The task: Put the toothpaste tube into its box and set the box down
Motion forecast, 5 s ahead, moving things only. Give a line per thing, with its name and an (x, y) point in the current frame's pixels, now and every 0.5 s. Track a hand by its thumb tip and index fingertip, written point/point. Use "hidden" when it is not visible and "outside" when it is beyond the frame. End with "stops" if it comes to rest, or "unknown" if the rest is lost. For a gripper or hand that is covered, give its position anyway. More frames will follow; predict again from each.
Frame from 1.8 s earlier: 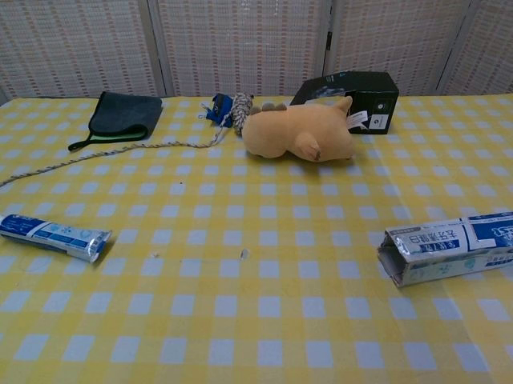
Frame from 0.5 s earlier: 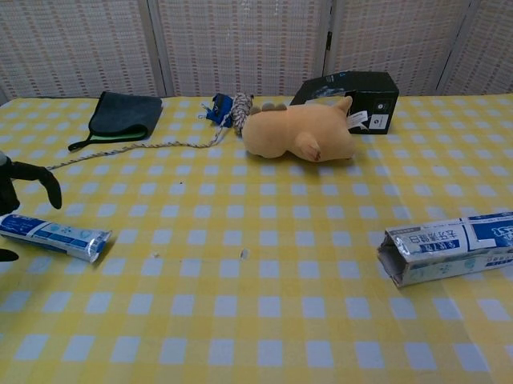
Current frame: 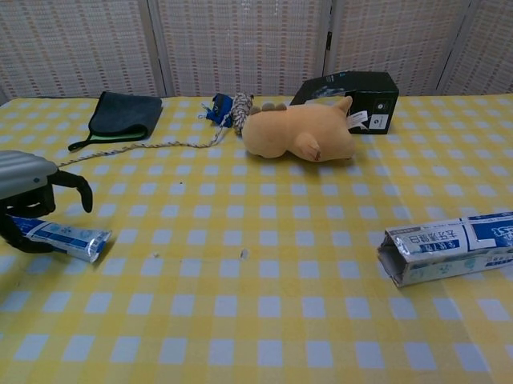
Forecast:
blue and white toothpaste tube: (47, 235) (47, 235) (46, 237) (46, 239) (52, 231) (63, 214) (69, 201) (66, 200) (64, 200) (61, 191) (56, 156)
cardboard toothpaste box: (468, 247) (468, 247) (468, 247) (468, 247) (468, 247) (468, 247) (468, 247) (468, 247) (470, 247) (470, 240) (451, 208)
left robot hand: (54, 249)/(89, 211) (54, 254)/(88, 220) (56, 257)/(83, 228) (59, 258)/(79, 235) (65, 245)/(79, 221) (66, 220)/(76, 191) (59, 197)/(68, 171) (56, 197)/(66, 171) (53, 197)/(64, 170) (50, 190)/(60, 163) (42, 154)/(51, 125)
right robot hand: outside outside outside outside outside (511, 226)/(484, 147) (505, 253)/(447, 187) (483, 262)/(439, 208) (466, 266)/(436, 223) (458, 255)/(437, 216) (441, 219)/(421, 178)

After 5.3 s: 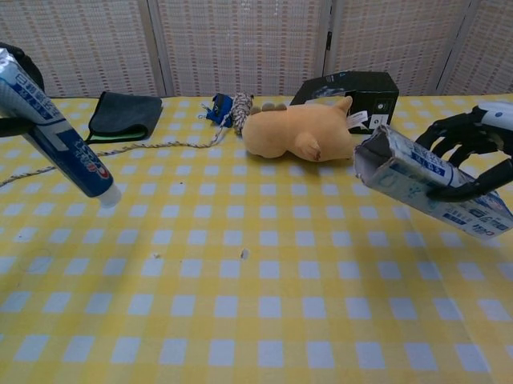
blue and white toothpaste tube: (52, 130) (85, 70) (107, 42) (135, 14) (162, 8) (179, 15) (187, 24) (197, 41) (199, 54) hidden hidden
cardboard toothpaste box: (434, 185) (353, 190) (322, 178) (293, 175) (274, 174) (259, 171) (253, 159) (251, 147) (248, 148) (269, 152) (308, 155)
left robot hand: (34, 125)/(42, 93) (49, 39)/(56, 4) (71, 0)/(76, 0) outside outside outside outside outside (141, 0)/(160, 0) (122, 19)/(148, 2) (96, 66)/(119, 6)
right robot hand: (427, 194)/(412, 150) (350, 201)/(346, 153) (320, 188)/(321, 143) (290, 186)/(293, 142) (272, 184)/(277, 142) (258, 181)/(265, 138) (252, 167)/(263, 124) (250, 153)/(263, 111) (246, 155)/(256, 112) (265, 159)/(269, 116) (305, 166)/(303, 121)

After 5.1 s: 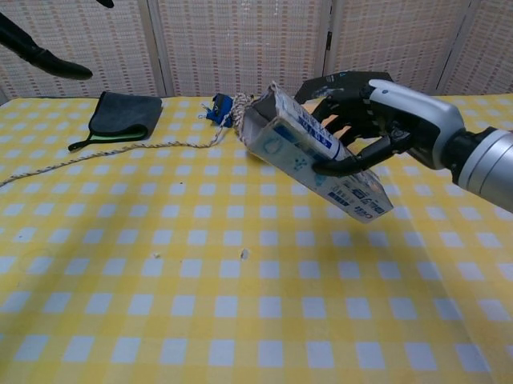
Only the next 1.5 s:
cardboard toothpaste box: (316, 155) (374, 199) (368, 226) (368, 226)
left robot hand: (91, 75)/(113, 6) (78, 110)/(104, 23) (61, 134)/(96, 38) outside
right robot hand: (313, 167)/(310, 122) (366, 210)/(355, 167) (362, 223)/(335, 144) (475, 187)/(438, 87)

